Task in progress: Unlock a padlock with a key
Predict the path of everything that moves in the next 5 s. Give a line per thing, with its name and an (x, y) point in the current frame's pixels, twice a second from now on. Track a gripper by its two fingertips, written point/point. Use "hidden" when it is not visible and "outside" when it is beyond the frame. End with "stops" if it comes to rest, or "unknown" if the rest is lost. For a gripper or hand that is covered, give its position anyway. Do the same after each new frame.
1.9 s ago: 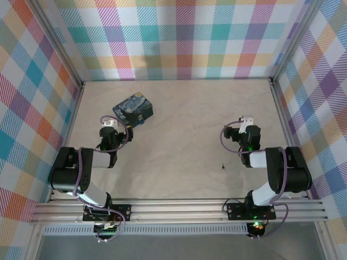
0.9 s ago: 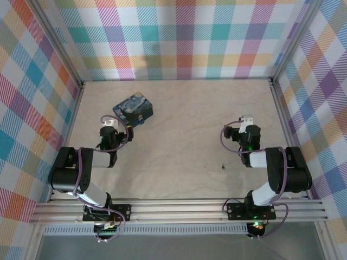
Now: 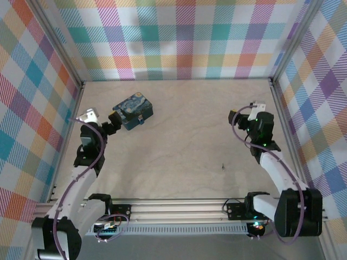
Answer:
small metal key: (223, 166) (223, 166) hidden hidden hidden hidden hidden hidden hidden (196, 140) (191, 139)
robot's left gripper: (93, 118)/(112, 111) (130, 123)/(145, 119) (155, 129)/(171, 128) (156, 128)/(172, 127) (156, 128)/(172, 127) (156, 128)/(172, 127) (157, 128)/(172, 127) (156, 128)/(172, 127) (159, 130)/(173, 126) (170, 133)/(178, 124) (182, 139)/(182, 125)
robot's right gripper: (236, 110)/(255, 113) (229, 130)/(243, 134) (222, 161)/(233, 164) (222, 166)/(230, 168) (223, 166)/(229, 168) (223, 167)/(228, 169) (225, 168)/(228, 169) (226, 168)/(226, 168) (217, 157)/(217, 157) (201, 143)/(201, 143) (186, 135)/(186, 135)

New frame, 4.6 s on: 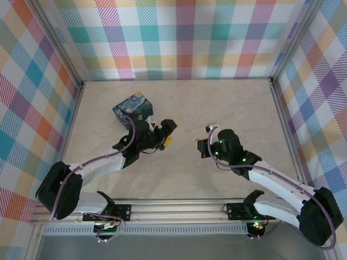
small metal key: (196, 140) (190, 139) (184, 137) (181, 137) (183, 138) (186, 141) (185, 133) (187, 127) stops
robot's left gripper: (172, 134)/(178, 124) (184, 138)/(183, 125) (187, 136)/(185, 127) (186, 134)/(185, 127) (186, 133)/(186, 129) (187, 131)/(187, 131) (191, 125)/(191, 125) (189, 111)/(189, 111) (192, 113)/(193, 113) stops
robot's right gripper: (198, 140)/(199, 140) (184, 135)/(184, 135) (181, 136)/(181, 136) (184, 139)/(184, 139) (185, 140)/(185, 140) (187, 141)/(187, 141) (195, 143)/(200, 140) (199, 132)/(201, 130) (196, 125)/(196, 124) (192, 126)/(192, 125) (191, 126)/(191, 125)

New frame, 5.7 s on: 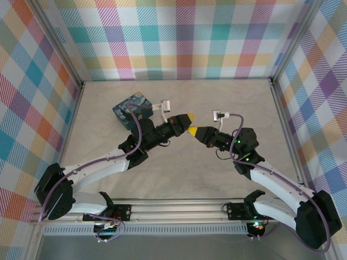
blue Starry Night tin box: (133, 111) (133, 111) (133, 111) (133, 111) (133, 111) (145, 117) (156, 123) (170, 127) (185, 131) (195, 134) (195, 134)
small metal key: (189, 128) (195, 133) (201, 140) (203, 143) (203, 144) (208, 143) (213, 142) (219, 141) (227, 140) (229, 141) (218, 144)
small blue padlock: hidden hidden (142, 121) (142, 121) (142, 121) hidden hidden hidden hidden hidden (188, 147)
robot's left gripper: (191, 113)/(192, 113) (169, 114)/(180, 111) (135, 109)/(153, 103) (138, 102)/(156, 101) (143, 101)/(161, 101) (145, 107)/(163, 108) (162, 121)/(180, 124) (179, 134)/(197, 139) (197, 137)/(215, 143) (203, 134)/(221, 138) (182, 131)/(200, 135)
robot's right gripper: (191, 126)/(191, 126) (198, 132)/(199, 132) (206, 142)/(206, 142) (207, 144)/(207, 144) (207, 145)/(208, 145) (211, 145)/(211, 145) (216, 145)/(216, 145) (228, 140)/(228, 140) (235, 141)/(236, 141) (234, 143)/(234, 143) (226, 145)/(226, 145)

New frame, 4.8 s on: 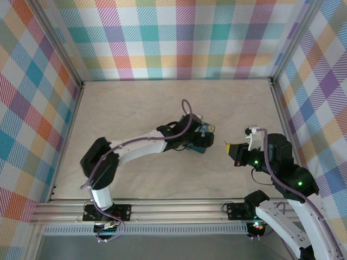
small metal key: (226, 142) (207, 146) (196, 139) (194, 134) (194, 132) (194, 132) (194, 132) (195, 132) (195, 132) (196, 135) (197, 150)
robot's left gripper: (192, 132)/(210, 136) (176, 141)/(192, 148) (179, 145)/(193, 150) (180, 144)/(193, 148) (182, 144)/(194, 148) (184, 141)/(195, 144) (188, 141)/(195, 144) (190, 142)/(194, 144) (190, 142)/(194, 143) stops
robot's right gripper: (230, 145)/(230, 145) (210, 148)/(210, 148) (197, 141)/(197, 141) (196, 135)/(196, 135) (196, 134)/(196, 134) (196, 134)/(196, 135) (196, 134)/(196, 134) (196, 134)/(196, 134) (197, 134)/(197, 134) (200, 134)/(200, 134) (202, 155)/(202, 155)

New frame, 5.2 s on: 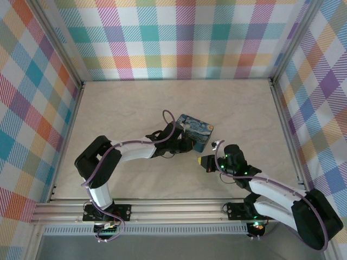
small metal key: (198, 157) (197, 154) (196, 153) (195, 152) (195, 150) stops
robot's right gripper: (200, 157)/(200, 157) (200, 155)/(200, 155) (198, 154)/(198, 154) (198, 152)/(198, 152) (199, 151)/(199, 151) (199, 151)/(199, 151) stops

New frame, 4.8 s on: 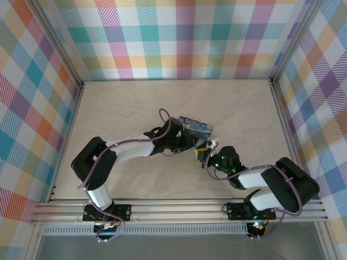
robot's right gripper: (198, 149)/(198, 149) (198, 148)/(198, 148) (198, 147)/(198, 147) (197, 148)/(197, 147) (198, 146)/(198, 146) (198, 145)/(198, 145) (197, 145)/(197, 145) (198, 143)/(198, 143) stops

